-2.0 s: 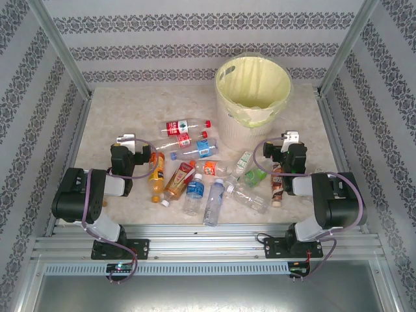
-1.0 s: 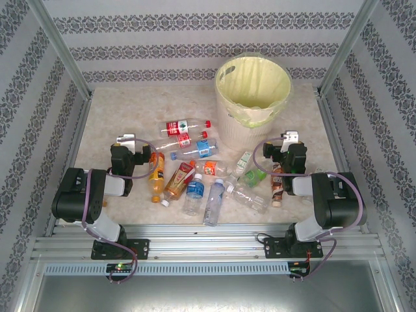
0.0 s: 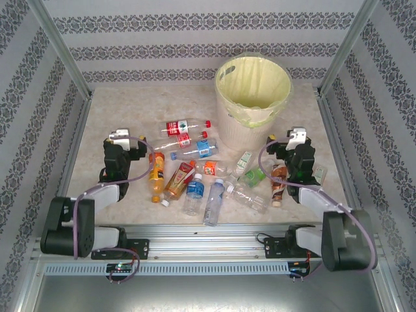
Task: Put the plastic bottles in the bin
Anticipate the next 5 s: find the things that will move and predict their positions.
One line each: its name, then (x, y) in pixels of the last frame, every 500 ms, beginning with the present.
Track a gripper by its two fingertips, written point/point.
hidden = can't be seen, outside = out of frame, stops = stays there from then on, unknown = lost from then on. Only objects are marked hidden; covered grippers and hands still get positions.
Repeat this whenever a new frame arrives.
brown-labelled coffee bottle: (278, 184) (278, 184) (278, 184) (278, 184) (278, 184) (278, 183) (278, 172) (278, 130) (278, 88) (259, 70) (250, 80)
robot's left gripper: (116, 137)/(140, 137) (127, 120)/(153, 120) (164, 120)/(185, 127) (186, 117)/(200, 129) (188, 125)/(199, 141) (204, 141)/(210, 161) (206, 142)/(212, 163) (196, 139)/(206, 160) (186, 132)/(199, 155) stops
robot's right gripper: (273, 135)/(297, 136) (282, 143)/(306, 150) (282, 163)/(303, 172) (272, 176)/(290, 183) (270, 180)/(287, 187) (269, 181)/(284, 187) (274, 174)/(285, 179) (286, 138)/(299, 143) (276, 85)/(290, 88) (252, 64)/(264, 66) (245, 80)/(257, 81)

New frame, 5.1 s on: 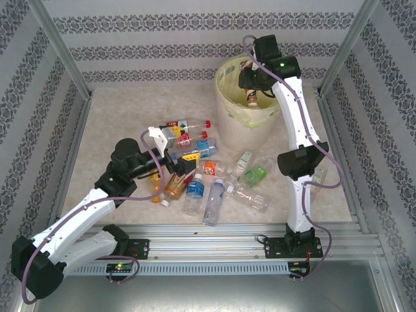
brown-labelled coffee bottle: (249, 83) (245, 94) (246, 101) hidden hidden hidden hidden hidden hidden hidden hidden
robot's left gripper: (185, 132)/(200, 154) (186, 134)/(201, 155) (187, 133)/(201, 155) (187, 134)/(201, 155) (187, 134)/(201, 155) (186, 132)/(201, 153) (177, 131)/(195, 148) (173, 140)/(193, 150) (177, 155)/(197, 162) (181, 157)/(200, 167) (187, 160)/(205, 170)
robot's right gripper: (245, 83)/(256, 84) (241, 96)/(251, 97) (238, 102)/(251, 103) (236, 100)/(254, 102) (239, 89)/(259, 92) (247, 75)/(270, 79) (253, 99)/(278, 101) (254, 140)/(277, 143) (253, 170)/(275, 175) (259, 172)/(278, 181) (258, 163)/(272, 174)

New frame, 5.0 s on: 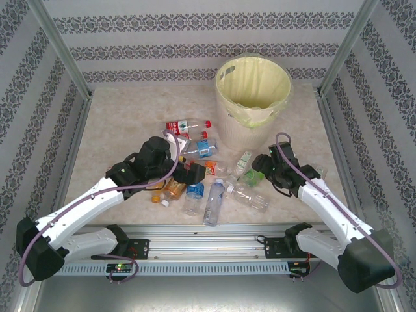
green-labelled bottle: (257, 174) (257, 174) (257, 174) (257, 174) (260, 170) (273, 150) (277, 128) (267, 102) (257, 76) hidden hidden
robot's left gripper: (186, 160)/(205, 169) (187, 159)/(207, 168) (193, 163)/(213, 173) (198, 163)/(217, 173) (197, 163)/(216, 174) (199, 163)/(217, 174) (200, 158)/(218, 170) stops
robot's right gripper: (258, 164)/(272, 175) (260, 160)/(273, 172) (258, 165)/(271, 177) (253, 166)/(266, 178) (253, 166)/(264, 175) (267, 149)/(279, 157) (279, 115)/(294, 121) (270, 76)/(286, 79) (249, 71)/(265, 72) (244, 90)/(259, 91) (242, 93)/(262, 95)

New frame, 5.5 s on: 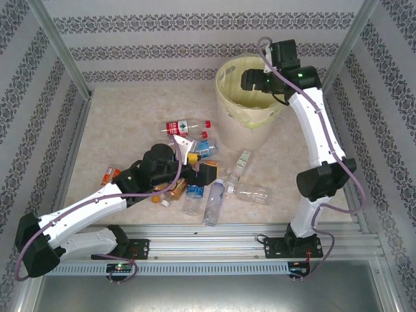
clear bottle with narrow white label: hidden (314, 185) (314, 185) (314, 185) (313, 184) (311, 183) (307, 175) (302, 150) (295, 115) (272, 85) (254, 82)
robot's left gripper: (202, 158)/(219, 168) (202, 156)/(217, 170) (212, 160)/(226, 174) (217, 166)/(231, 180) (218, 167)/(233, 179) (218, 168)/(234, 179) (214, 169)/(230, 180) (213, 167)/(228, 178) (213, 162)/(227, 174) (212, 162)/(225, 175) (210, 163)/(223, 176)
robot's right gripper: (246, 82)/(268, 84) (282, 102)/(307, 107) (300, 149)/(324, 162) (304, 168)/(326, 182) (303, 173)/(322, 187) (302, 174)/(319, 187) (303, 172)/(314, 180) (297, 145)/(308, 152) (289, 111)/(302, 116) (263, 77)/(277, 79) (244, 79)/(257, 79)

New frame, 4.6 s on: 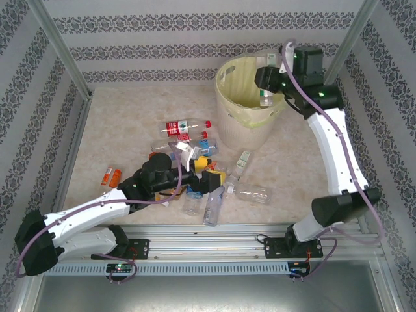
clear bottle with narrow white label: (266, 79) (251, 83) (249, 97) hidden hidden hidden hidden hidden hidden hidden hidden
clear unlabelled bottle with white cap: (250, 193) (250, 193) (250, 193) (250, 193) (250, 193) (250, 193) (250, 193) (250, 193) (254, 194) (259, 196) (261, 197)
clear bottle with narrow white label: (239, 167) (239, 167) (239, 167) (239, 167) (239, 167) (239, 167) (239, 167) (239, 167) (241, 164) (244, 161) (246, 160)
robot's left gripper: (212, 161)/(225, 174) (210, 163)/(222, 176) (209, 164)/(222, 177) (208, 164)/(221, 177) (206, 170)/(219, 184) (210, 175)/(221, 189) (209, 174)/(220, 189) stops
robot's right gripper: (259, 75)/(273, 77) (243, 81)/(256, 82) (237, 95)/(251, 95) (237, 89)/(257, 89) (251, 108)/(272, 106) (252, 160)/(274, 163) (240, 181)/(262, 179) (237, 190)/(259, 185) (238, 196)/(260, 189) (241, 194)/(261, 190) (246, 193)/(269, 192)

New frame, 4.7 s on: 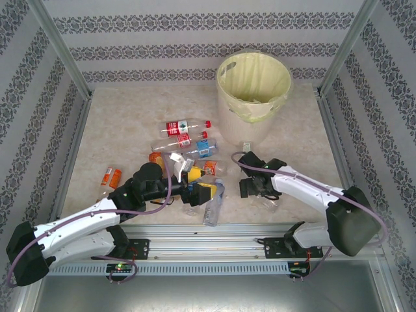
clear unlabelled bottle with white cap: (261, 197) (260, 197) (259, 197) (258, 185) (257, 140) (256, 92) (254, 65) (252, 79) (247, 94) hidden hidden
robot's left gripper: (205, 173)/(216, 188) (206, 173)/(217, 187) (193, 168)/(206, 183) (195, 168)/(209, 182) (204, 167)/(217, 181) (205, 166)/(217, 180) (202, 165)/(214, 180) (199, 163)/(211, 178) (200, 162)/(215, 176) (200, 165)/(216, 179) (195, 172)/(211, 187)
robot's right gripper: (247, 192)/(270, 190) (247, 197)/(270, 195) (252, 201)/(267, 198) (251, 193)/(265, 192) (248, 154)/(261, 154) (247, 89)/(261, 90) (247, 63)/(261, 65) (248, 77)/(261, 79) (242, 84)/(262, 87) (254, 104)/(276, 107) (244, 168)/(263, 172)

